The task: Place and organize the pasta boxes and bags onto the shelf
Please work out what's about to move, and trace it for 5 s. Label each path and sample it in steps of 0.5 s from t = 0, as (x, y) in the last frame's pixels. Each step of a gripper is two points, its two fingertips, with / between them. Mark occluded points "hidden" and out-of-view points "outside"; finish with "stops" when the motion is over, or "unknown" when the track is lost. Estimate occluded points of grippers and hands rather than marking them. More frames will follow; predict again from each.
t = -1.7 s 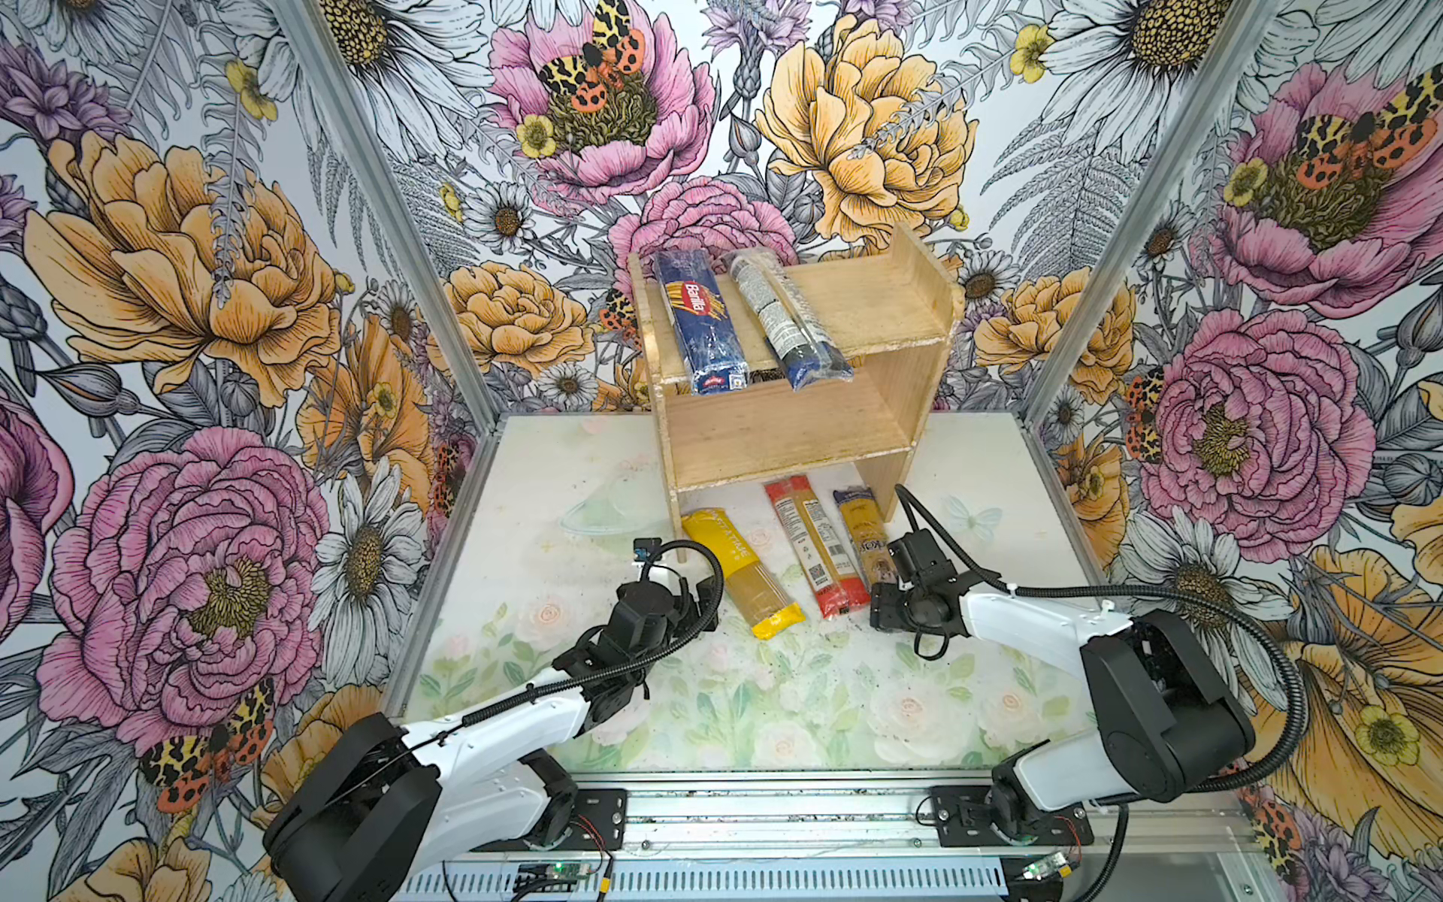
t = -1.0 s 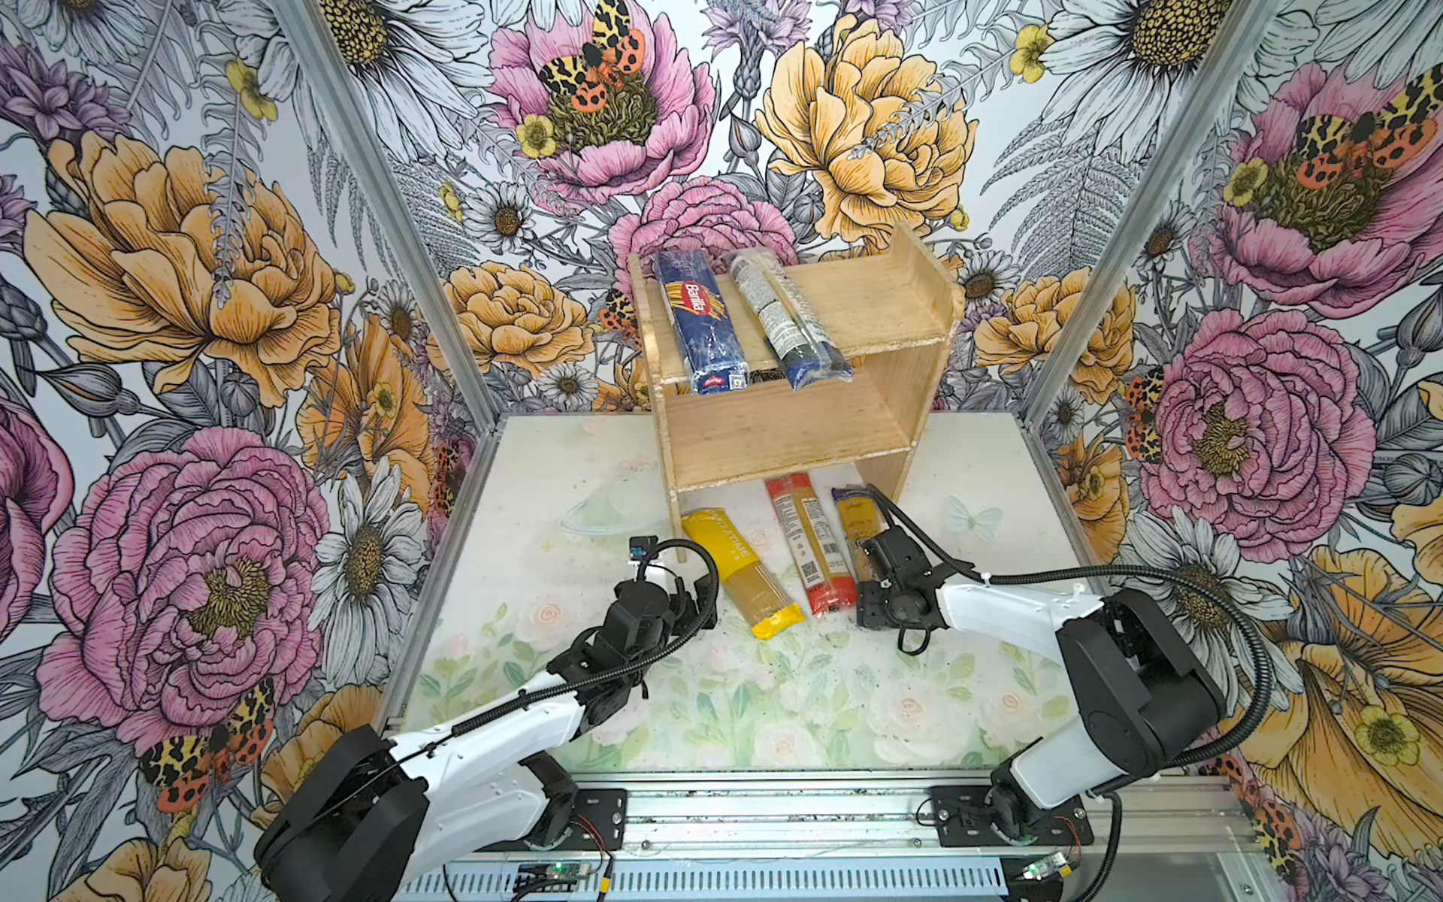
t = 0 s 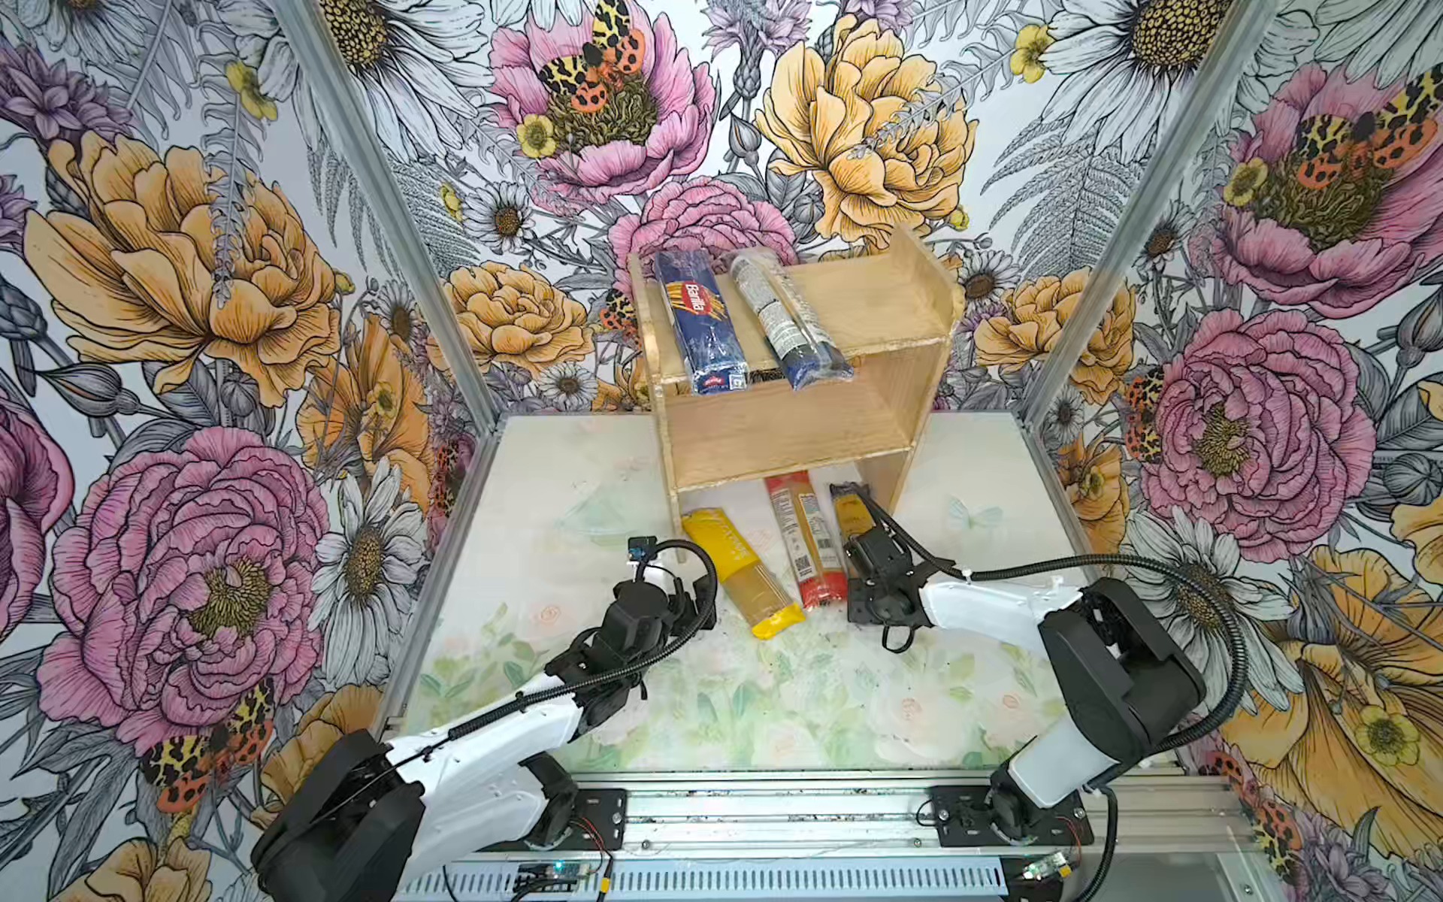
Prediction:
blue and yellow spaghetti bag: (863, 537) (863, 537) (863, 539) (865, 548) (869, 561) (872, 566) (875, 566) (886, 549) (899, 533) (911, 508) (922, 493)
robot's right gripper: (854, 606)/(886, 608) (855, 606)/(878, 606) (854, 606)/(876, 606) (858, 617)/(878, 618) (869, 632)/(888, 633) (875, 635)/(893, 635) (884, 633)/(902, 634) (894, 616)/(913, 617) (908, 604)/(927, 605) (921, 580)/(940, 580) (935, 569)/(954, 569)

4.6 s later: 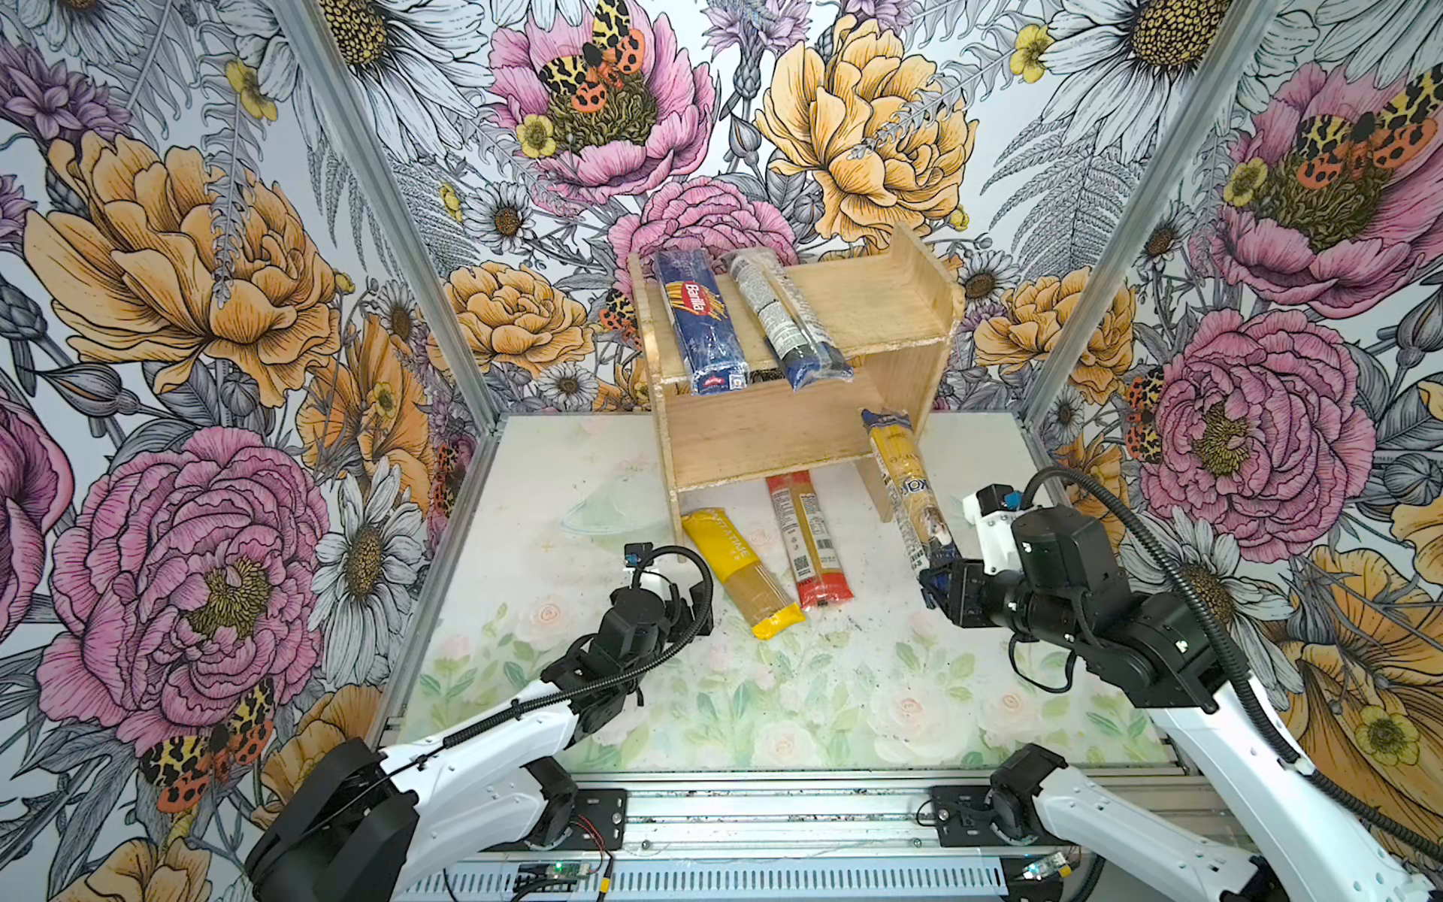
blue and yellow spaghetti bag: (913, 503) (924, 490) (938, 475) (941, 442) (926, 384) (923, 328) (929, 284) (929, 259) (911, 261) (896, 267) (889, 272)
robot's left gripper: (655, 583)/(711, 583) (664, 578)/(719, 584) (678, 579)/(731, 591) (689, 579)/(741, 597) stops
robot's right gripper: (923, 576)/(942, 576) (937, 569)/(955, 569) (954, 558)/(972, 556) (953, 530)/(972, 527) (950, 475)/(972, 471) (937, 418)/(959, 415) (936, 374)/(959, 372) (938, 352)/(961, 349) (922, 347)/(945, 344) (912, 350)/(935, 347) (903, 352)/(926, 348)

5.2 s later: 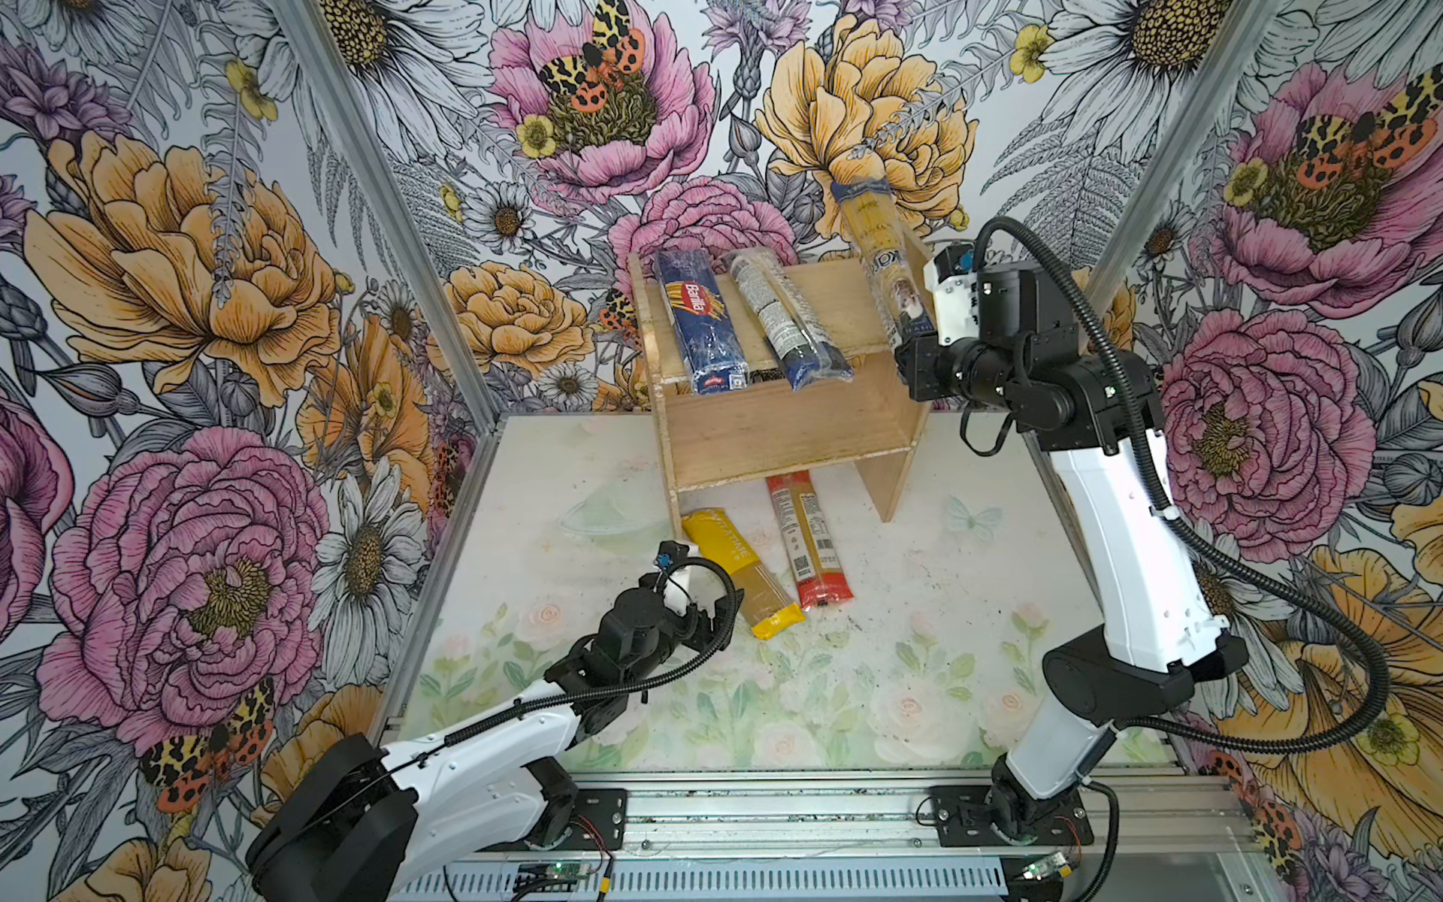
robot's right gripper: (903, 351)/(925, 347) (900, 351)/(922, 348) (893, 347)/(915, 344) (896, 344)/(917, 341) (896, 343)/(917, 340) (895, 343)/(917, 339) (894, 339)/(918, 336) (893, 326)/(918, 323) stops

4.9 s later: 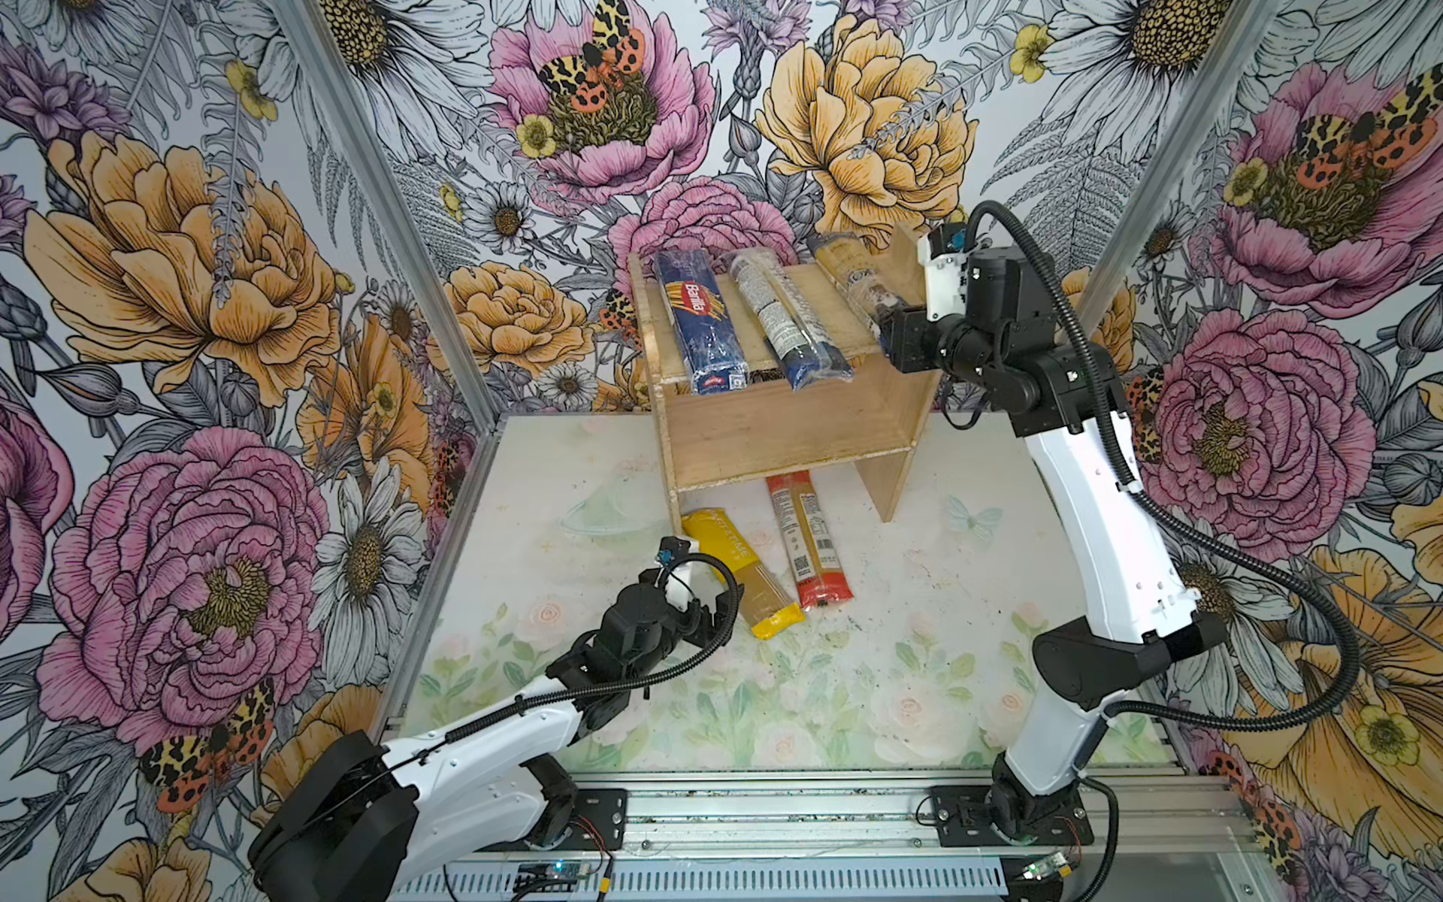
robot's right gripper: (885, 321)/(919, 316) (883, 316)/(932, 309) (894, 315)/(946, 306) (908, 416)/(956, 408) (884, 529)/(930, 522) (846, 583)/(895, 576) (828, 587)/(879, 579) (818, 585)/(867, 576) (801, 582)/(848, 573) stops

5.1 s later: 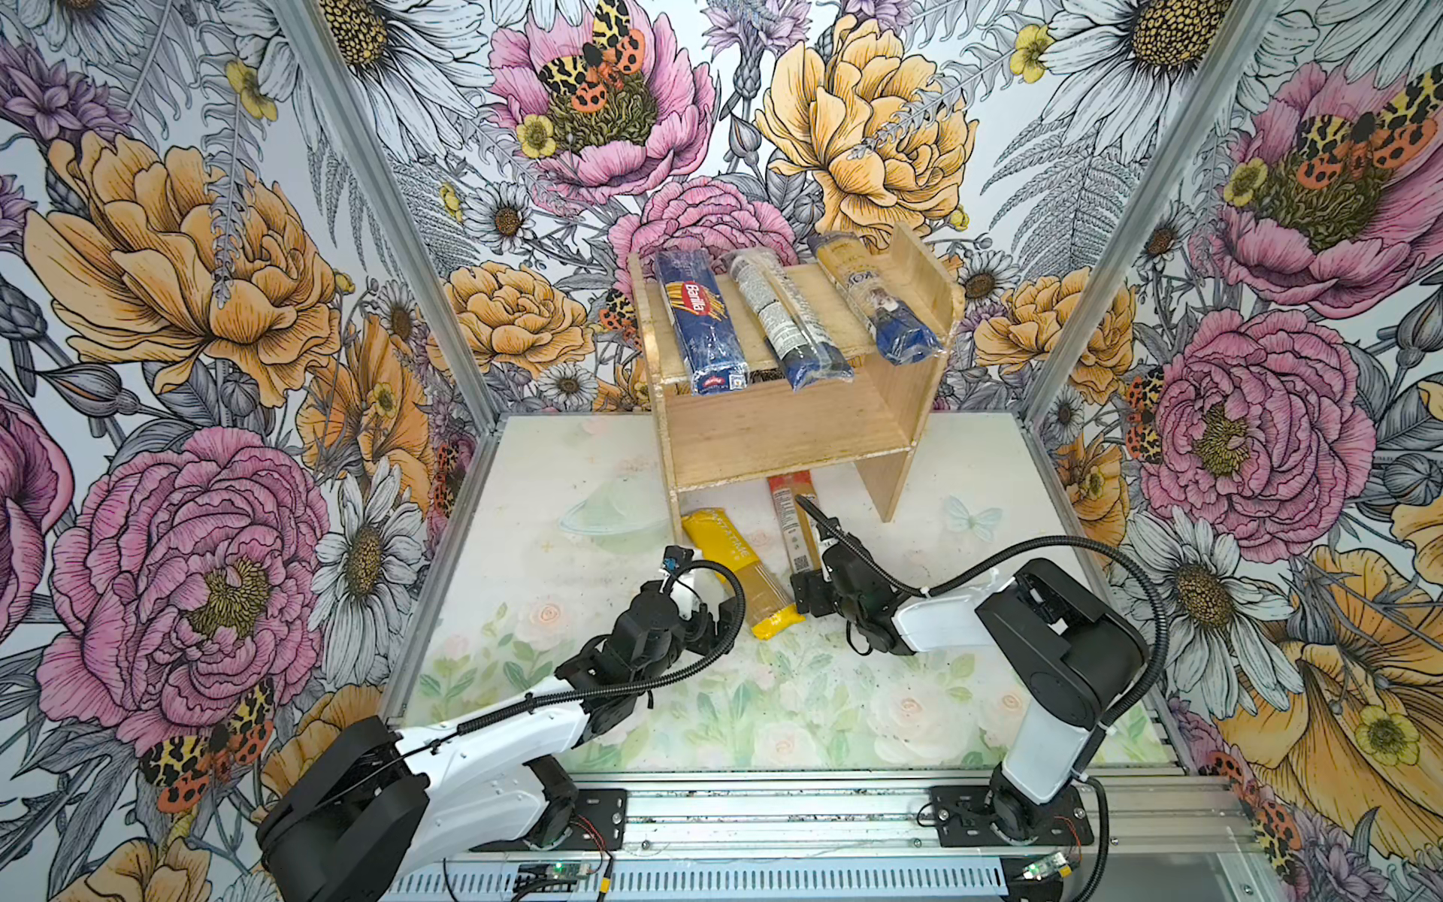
red spaghetti bag: (805, 539) (805, 539) (805, 539) (805, 541) (807, 547) (816, 558) (827, 569) (836, 577) (841, 577) (848, 574) (853, 562)
robot's right gripper: (792, 580)/(838, 569) (796, 579)/(833, 569) (801, 576)/(827, 569) (806, 574)/(824, 569) (812, 582)/(828, 578) (826, 595)/(840, 591) (843, 608)/(857, 604) (851, 614)/(865, 610) (858, 613)/(872, 609) (867, 616)/(882, 611) (875, 604)/(890, 599)

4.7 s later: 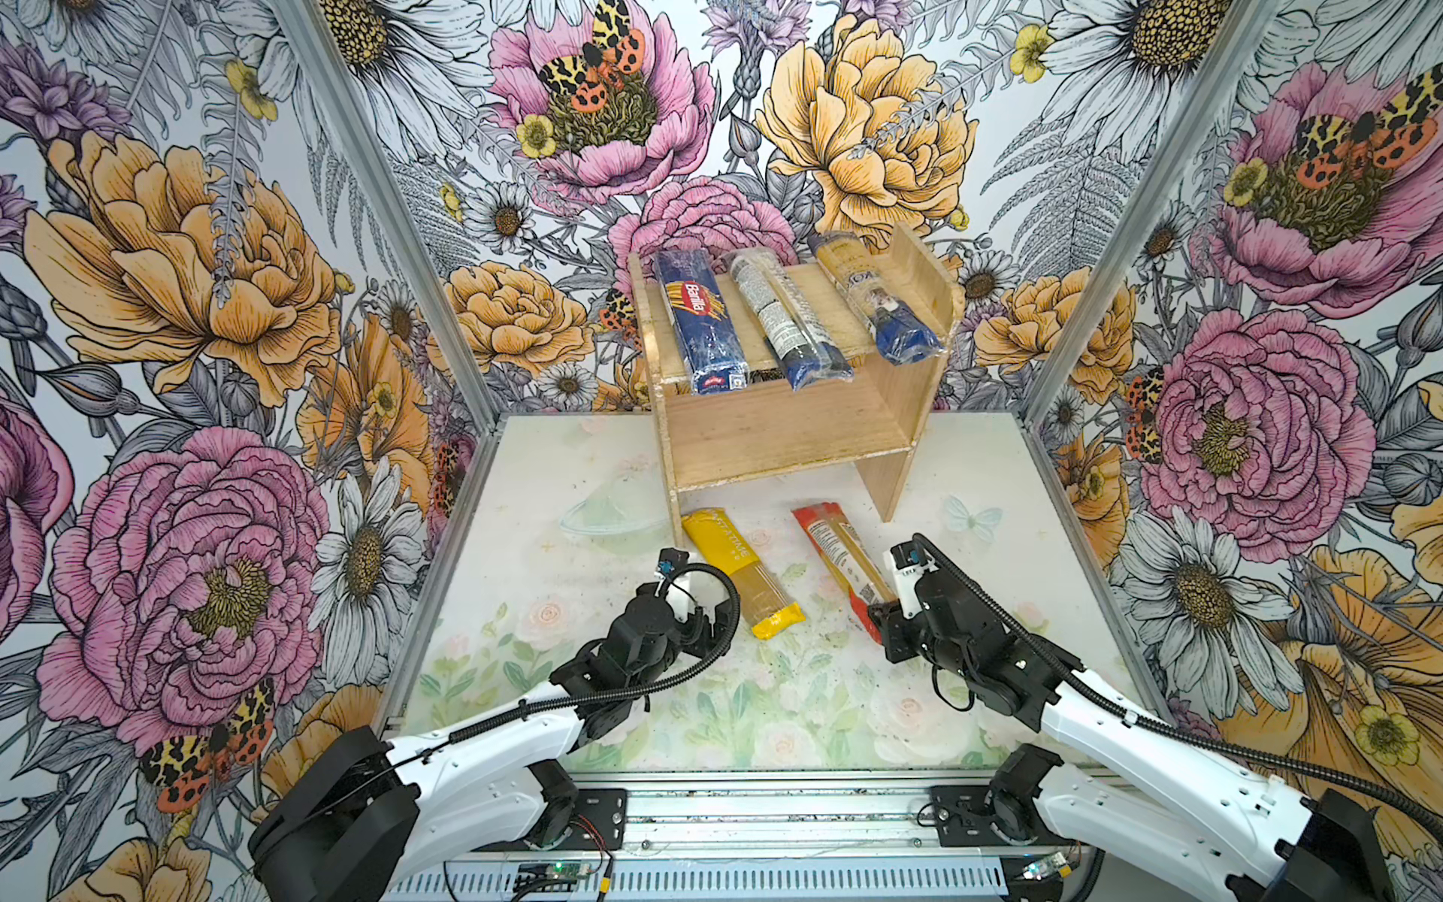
red spaghetti bag: (850, 573) (855, 557) (859, 549) (865, 541) (865, 529) (856, 512) (839, 490) (808, 480) (778, 465) (755, 452) (742, 446)
robot's right gripper: (869, 610)/(884, 606) (878, 599)/(892, 594) (886, 596)/(900, 591) (892, 592)/(906, 587) (892, 576)/(906, 571) (875, 557)/(890, 553) (858, 533)/(874, 530) (826, 529)/(842, 525) (794, 512)/(810, 508) (765, 492)/(781, 490) (749, 488)/(765, 486)

